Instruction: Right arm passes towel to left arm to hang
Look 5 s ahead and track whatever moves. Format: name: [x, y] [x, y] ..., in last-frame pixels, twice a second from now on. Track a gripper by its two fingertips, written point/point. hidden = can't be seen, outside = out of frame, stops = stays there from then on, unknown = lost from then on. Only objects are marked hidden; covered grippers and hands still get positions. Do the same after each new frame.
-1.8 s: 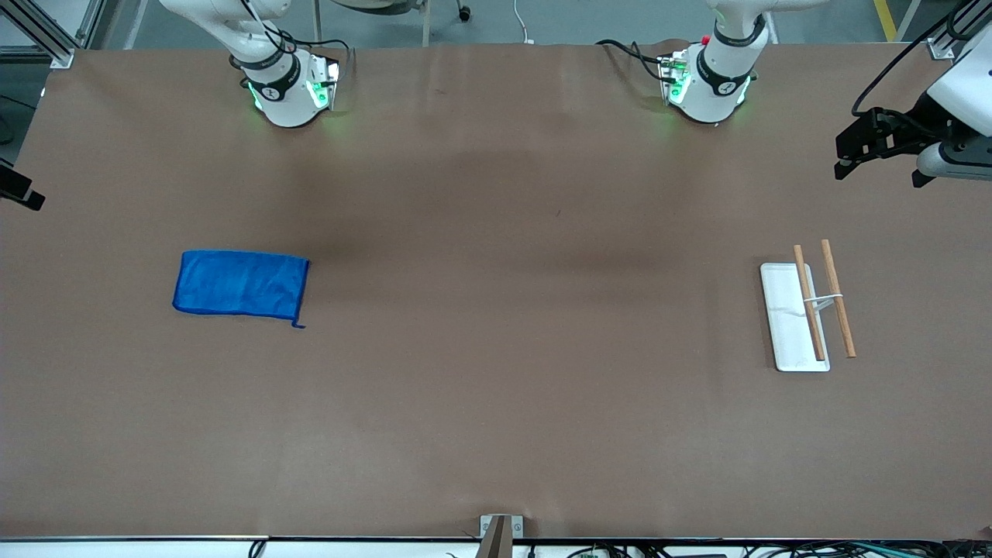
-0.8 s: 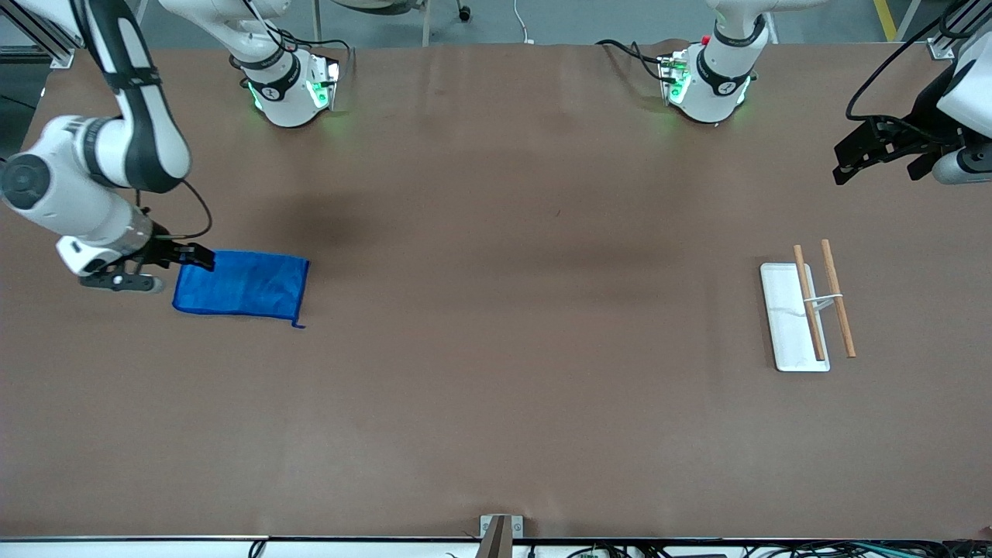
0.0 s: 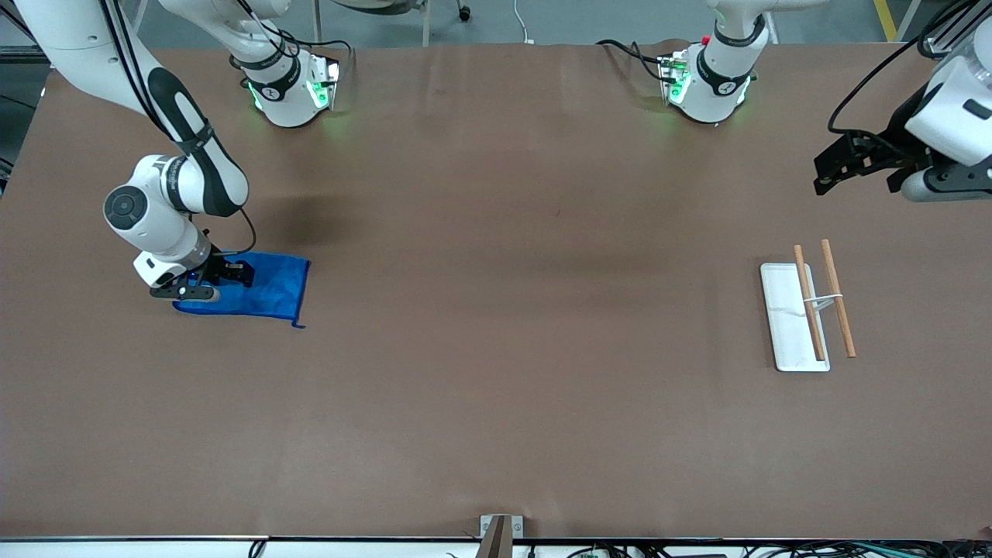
blue towel: [242, 284] [246, 283] [251, 282] [299, 275] [384, 261] [469, 248] [525, 224] [544, 211] stops
robot's left gripper: [820, 189]/[887, 187] [815, 195]/[883, 193] [815, 195]/[882, 193] [814, 195]/[881, 193] [791, 189]/[853, 192] [685, 210]/[720, 225] [628, 256]/[634, 257] [599, 251]/[587, 249] [598, 230]/[577, 232] [583, 225]/[560, 228] [576, 227]/[556, 229]
robot's right gripper: [208, 280]/[240, 281] [221, 284]/[228, 285] [229, 276]/[231, 276] [240, 275]/[243, 275] [353, 279]/[356, 279] [461, 252]/[463, 252] [520, 213]/[522, 213] [541, 200]/[543, 200] stops

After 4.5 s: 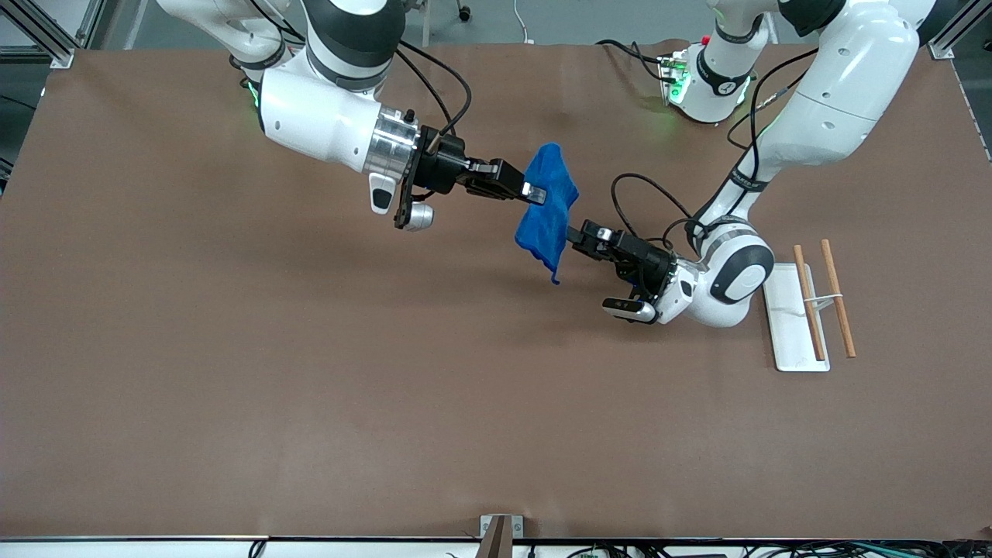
blue towel: [546, 211] [546, 212] [548, 213] [550, 217] [587, 253] [639, 287] [688, 288] [729, 293] [746, 301] [781, 303] [807, 304]
robot's left gripper: [582, 225]/[560, 228] [575, 227]/[555, 229] [566, 225]/[554, 227] [568, 231]/[564, 232] [601, 249]/[600, 249] [637, 275]/[636, 275] [683, 281]/[683, 280] [744, 279]/[745, 278] [779, 282]/[780, 281] [829, 289]/[830, 288] [862, 291]/[863, 291]
robot's right gripper: [542, 200]/[544, 200] [541, 202]/[543, 201] [542, 202]/[543, 201] [541, 202]/[544, 201] [526, 203]/[548, 197] [462, 251]/[487, 248] [308, 304]/[343, 305] [123, 279]/[170, 290] [9, 175]/[66, 193] outside/[34, 180] outside/[31, 193]

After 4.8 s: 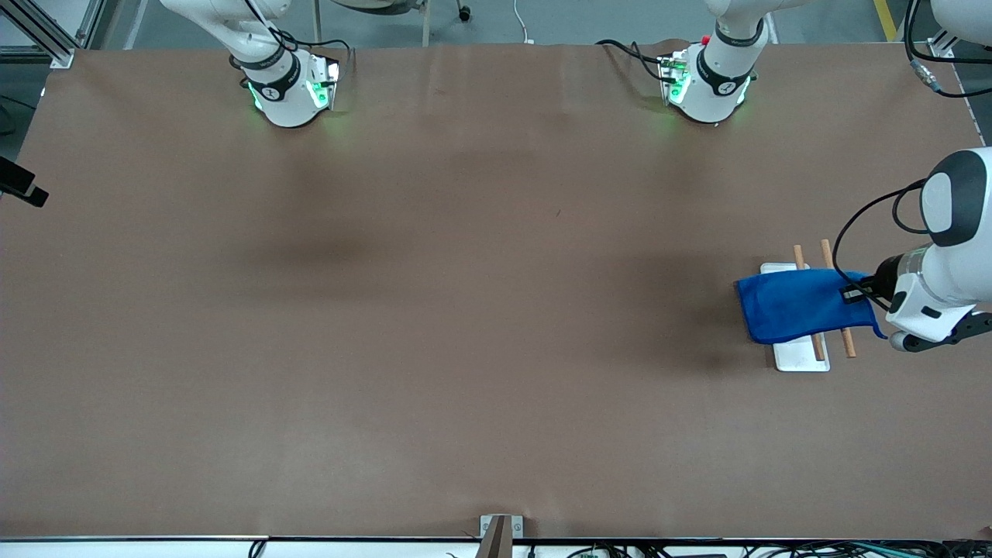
blue towel: [803, 304] [815, 304] [828, 304] [829, 303] [819, 303] [809, 302] stops
robot's left gripper: [850, 291]/[851, 290] [892, 290]/[894, 290] [895, 294]/[896, 293] [904, 295]/[905, 295] [906, 300]/[907, 300] [903, 304]/[918, 301] [915, 320]/[968, 315] [902, 282]/[964, 278] [871, 233]/[939, 230] [861, 187]/[934, 185] [826, 175]/[896, 176]

